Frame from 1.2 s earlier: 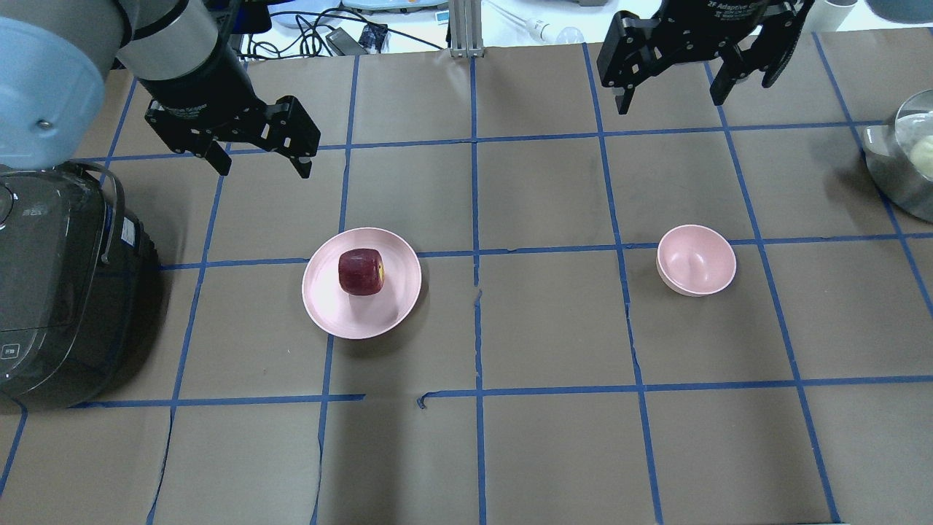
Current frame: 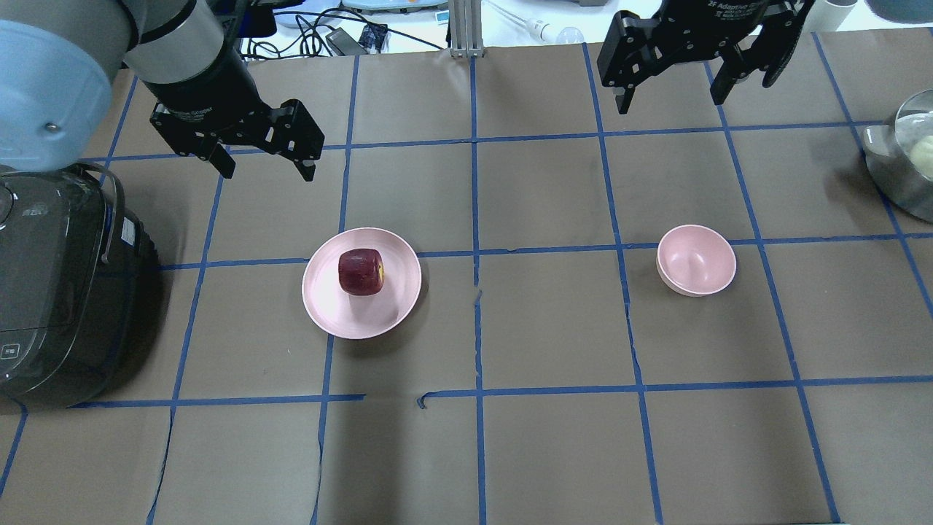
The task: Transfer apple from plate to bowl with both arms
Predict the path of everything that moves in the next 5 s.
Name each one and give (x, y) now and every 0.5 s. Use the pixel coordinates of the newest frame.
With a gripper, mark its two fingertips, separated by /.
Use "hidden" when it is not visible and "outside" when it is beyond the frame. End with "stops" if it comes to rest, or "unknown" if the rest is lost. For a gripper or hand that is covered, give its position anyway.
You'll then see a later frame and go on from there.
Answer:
small pink bowl: (695, 260) (695, 260) (695, 260) (695, 260) (695, 260) (695, 260) (695, 260) (695, 260) (688, 251) (678, 241) (651, 239)
robot's left gripper: (235, 174)/(309, 176) (237, 178)/(311, 180) (238, 178)/(311, 181) (242, 183)/(314, 186) (287, 215)/(347, 217) (320, 257)/(372, 259) (335, 267)/(386, 268) (342, 266)/(392, 266) (345, 271)/(389, 272) (340, 275)/(388, 283) (333, 279)/(380, 287)
robot's right gripper: (625, 106)/(712, 99) (625, 106)/(712, 99) (630, 109)/(716, 102) (637, 107)/(723, 99) (646, 105)/(732, 98) (711, 157)/(784, 156) (724, 228)/(783, 228) (713, 258)/(762, 259) (719, 263)/(743, 264) (729, 249)/(731, 249) (659, 231)/(661, 231)

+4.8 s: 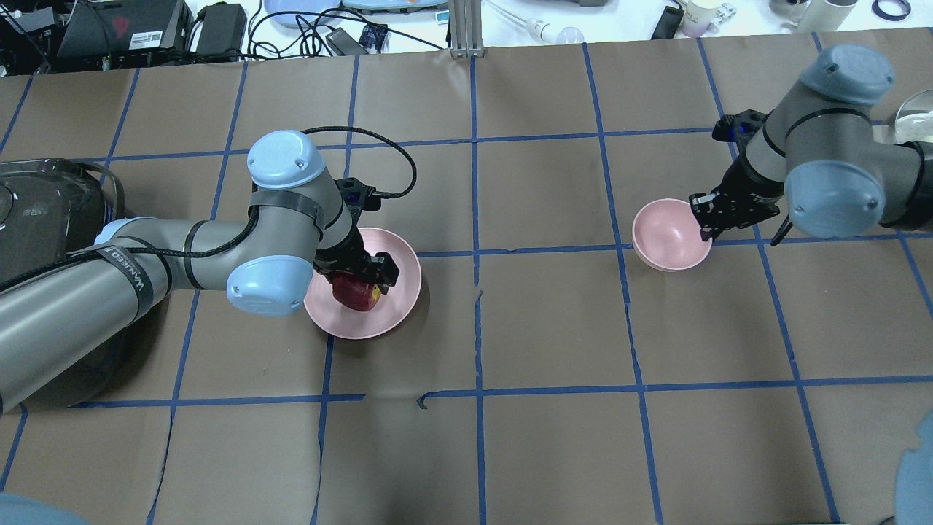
dark red apple: (356, 287) (363, 273) (370, 258) (400, 246) (454, 240) (508, 238) (534, 238) (548, 246) (560, 265) (554, 260) (551, 258)
small pink bowl: (672, 235) (626, 245) (580, 255) (553, 261) stops
robot's left gripper: (336, 280)/(384, 288) (338, 279)/(373, 285) (338, 256)/(376, 260) (381, 243)/(424, 241) (439, 240)/(482, 228) (490, 240)/(530, 225) (523, 241)/(560, 224) (530, 245)/(566, 230) (521, 250)/(571, 230) (486, 220)/(538, 203) (372, 193)/(431, 188)
robot's right gripper: (707, 235)/(710, 235) (608, 242)/(611, 242) (585, 257)/(590, 257) (588, 217)/(636, 219) (616, 146)/(689, 147) (621, 117)/(705, 115) stops

